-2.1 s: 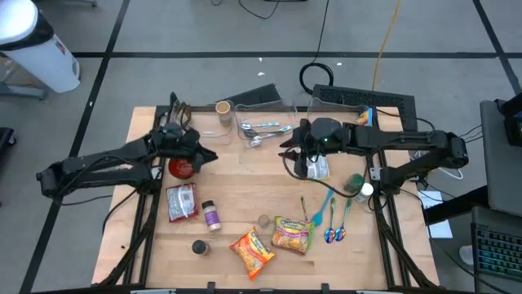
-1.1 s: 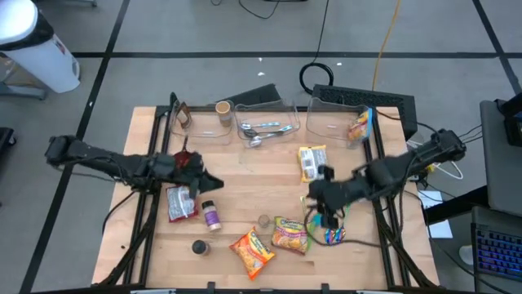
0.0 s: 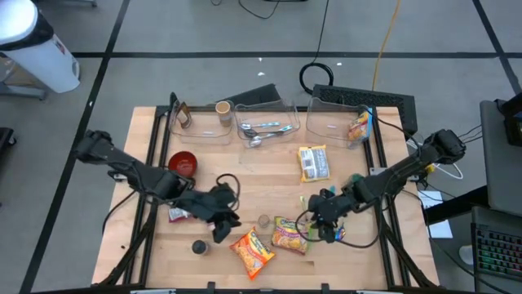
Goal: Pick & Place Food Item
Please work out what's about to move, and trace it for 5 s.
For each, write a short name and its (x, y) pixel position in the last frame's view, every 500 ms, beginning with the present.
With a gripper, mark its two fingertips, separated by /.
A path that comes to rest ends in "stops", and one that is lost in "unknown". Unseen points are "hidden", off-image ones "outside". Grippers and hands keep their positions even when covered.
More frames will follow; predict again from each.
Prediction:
robot's left gripper: (240, 219)/(242, 225) (246, 214)/(248, 220) (248, 209)/(250, 214) stops
robot's right gripper: (312, 228)/(313, 222) (311, 230)/(312, 225) (311, 227)/(312, 222) (309, 225)/(311, 220) (309, 224)/(310, 221) (308, 220)/(309, 220) (301, 210)/(301, 210) (301, 214)/(303, 209) (304, 220)/(306, 214) (302, 222)/(304, 217) (301, 223)/(304, 217)

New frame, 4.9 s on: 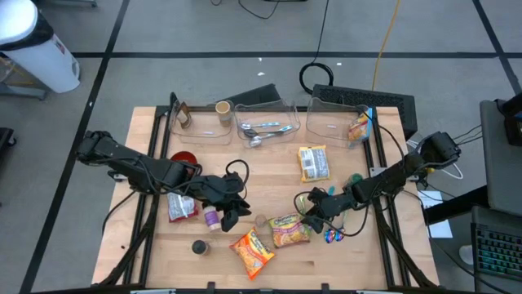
green and yellow ramen packet: (290, 229) (289, 231) (292, 221) (305, 188) (319, 152) (332, 131) (345, 123) (346, 127) stops
robot's left gripper: (250, 207)/(252, 213) (251, 207)/(252, 213) (252, 205)/(253, 211) (254, 199)/(256, 205) (257, 185)/(259, 191) (259, 165)/(259, 171) (257, 154)/(256, 159) stops
robot's right gripper: (302, 222)/(305, 217) (298, 224)/(300, 220) (298, 224)/(298, 224) (303, 187)/(303, 187) (321, 149)/(321, 149) (335, 117)/(335, 117) (343, 118)/(343, 118) (347, 123)/(347, 123) (347, 124)/(347, 124) (349, 121)/(349, 121) (349, 122)/(350, 121)

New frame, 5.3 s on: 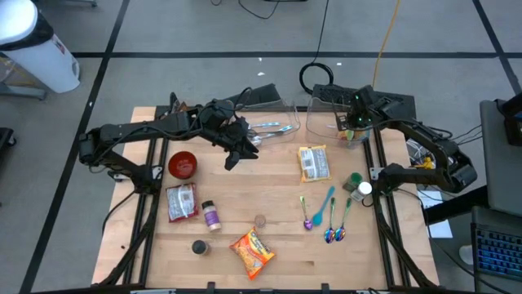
robot's left gripper: (258, 152)/(258, 158) (258, 152)/(258, 158) (258, 152)/(258, 158) (260, 151)/(259, 156) (260, 152)/(259, 157) (246, 157)/(246, 162) (204, 165)/(205, 171) (188, 198)/(191, 204) (177, 218)/(180, 224) (169, 212)/(171, 219) (169, 216)/(172, 222)
robot's right gripper: (348, 122)/(351, 121) (349, 121)/(352, 120) (352, 118)/(355, 117) (337, 114)/(340, 113) (313, 111)/(315, 110) (293, 120)/(293, 119) (283, 151)/(284, 147) (284, 157)/(285, 154) (289, 181)/(290, 178) (291, 183)/(292, 181) (290, 177)/(291, 174)

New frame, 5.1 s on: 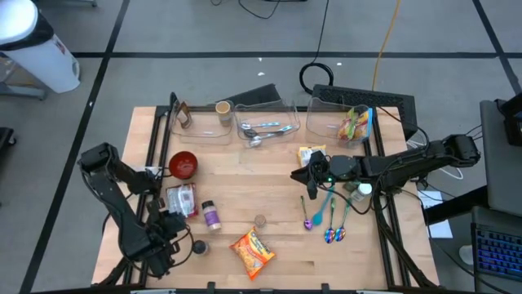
red ramen packet: (182, 202) (182, 201) (181, 201) (181, 201) (181, 201) (181, 202) (189, 194) (202, 186) (236, 174) (252, 173) (260, 171)
robot's left gripper: (169, 214)/(171, 220) (171, 214)/(173, 220) (172, 212)/(175, 218) (171, 208)/(174, 214) (173, 213)/(173, 213) (166, 208)/(166, 208) (171, 201)/(171, 201) (195, 186)/(195, 186) (229, 170)/(229, 170) (250, 167)/(250, 167) (259, 163)/(259, 163)
robot's right gripper: (290, 176)/(291, 174) (290, 176)/(291, 174) (290, 173)/(292, 170) (290, 172)/(292, 169) (291, 172)/(292, 170) (291, 172)/(292, 169) (286, 171)/(287, 168) (277, 169)/(277, 160) (261, 174)/(262, 160) stops

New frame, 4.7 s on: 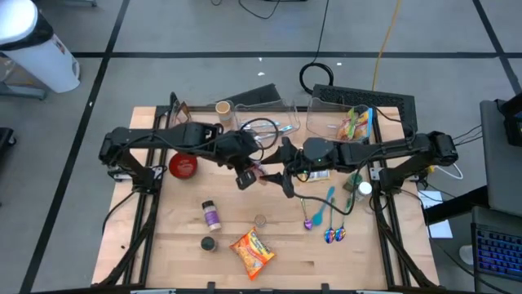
red ramen packet: (257, 171) (262, 170) (264, 169) (264, 170) (264, 166) (269, 144) (302, 109) (329, 104) (336, 108) stops
robot's left gripper: (254, 164)/(254, 164) (259, 163)/(259, 163) (259, 163)/(259, 163) (259, 162)/(259, 163) (264, 156)/(266, 163) (247, 110)/(250, 122) (211, 86)/(215, 97) (207, 103)/(210, 114) (221, 128)/(224, 138) (228, 140)/(230, 149) (234, 136)/(237, 145)
robot's right gripper: (260, 177)/(260, 164) (261, 172)/(262, 160) (263, 168)/(263, 166) (263, 167)/(263, 167) (263, 165)/(263, 165) (271, 138)/(271, 138) (309, 106)/(309, 106) (329, 107)/(329, 107) (338, 110)/(338, 110) stops

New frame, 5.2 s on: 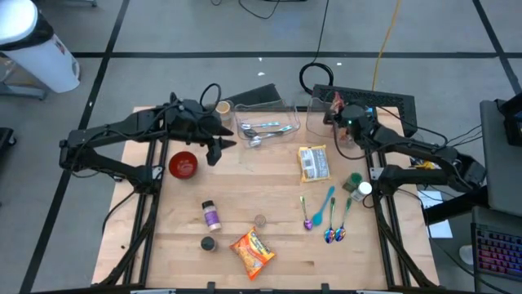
red ramen packet: (338, 109) (337, 115) (336, 118) stops
robot's left gripper: (234, 134)/(237, 143) (234, 133)/(237, 142) (234, 133)/(237, 141) (234, 133)/(237, 141) (234, 133)/(237, 141) (233, 132)/(236, 141) (224, 162)/(223, 171) (203, 181)/(202, 191) (192, 183)/(198, 189) (192, 199)/(201, 201) (197, 212)/(207, 213)
robot's right gripper: (339, 107)/(339, 107) (339, 115)/(339, 115) (338, 119)/(338, 119) (337, 120)/(338, 120) (337, 117)/(341, 117) (331, 108)/(335, 108) (305, 136)/(306, 133) (280, 174)/(281, 169) (270, 171)/(272, 165) (288, 173)/(289, 167) (296, 189)/(296, 182)

